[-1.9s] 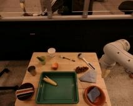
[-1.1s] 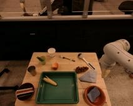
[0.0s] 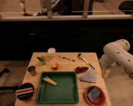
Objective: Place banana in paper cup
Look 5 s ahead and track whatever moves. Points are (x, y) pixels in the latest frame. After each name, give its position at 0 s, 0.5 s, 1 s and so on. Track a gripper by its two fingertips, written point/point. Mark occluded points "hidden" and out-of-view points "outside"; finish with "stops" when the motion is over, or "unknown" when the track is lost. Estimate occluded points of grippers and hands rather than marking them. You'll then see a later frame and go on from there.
robot's right gripper: (103, 78)/(99, 63) (100, 81)/(98, 65) (91, 87)/(92, 70) (79, 86)/(82, 69) (77, 85)/(80, 69) (74, 85)/(79, 69) (63, 87)/(70, 71) (57, 89)/(63, 73) (54, 89)/(60, 75) (49, 90)/(55, 76) (48, 90)/(54, 76)

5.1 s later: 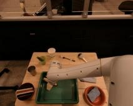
yellow toy banana: (50, 81) (50, 81) (50, 81) (50, 82) (50, 80) (48, 77) (44, 73) (42, 69) (42, 69) (44, 62) (44, 58)
robot's right gripper: (48, 89)/(54, 76) (47, 90)/(53, 76) (48, 89)/(53, 78) (50, 85)/(52, 81) (52, 82)/(52, 81) (52, 79)/(52, 79) (48, 75)/(48, 74) (46, 71)/(46, 70) (46, 71)/(46, 70) (46, 65)/(47, 64) (47, 59)/(48, 59)

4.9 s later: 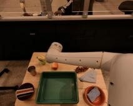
yellow toy banana: (44, 59) (45, 55) (46, 54) (45, 52) (45, 50) (47, 49) (48, 48) (48, 48) (49, 48) stops
robot's right gripper: (47, 60)/(47, 59) (48, 57)/(48, 56) (48, 55)/(48, 54) (48, 55)/(48, 54) (47, 50)/(47, 50) (49, 48)/(49, 48) (50, 48)/(50, 48) (50, 49)/(50, 48) (51, 49)/(51, 48) (52, 49)/(52, 48) (50, 52)/(53, 45)

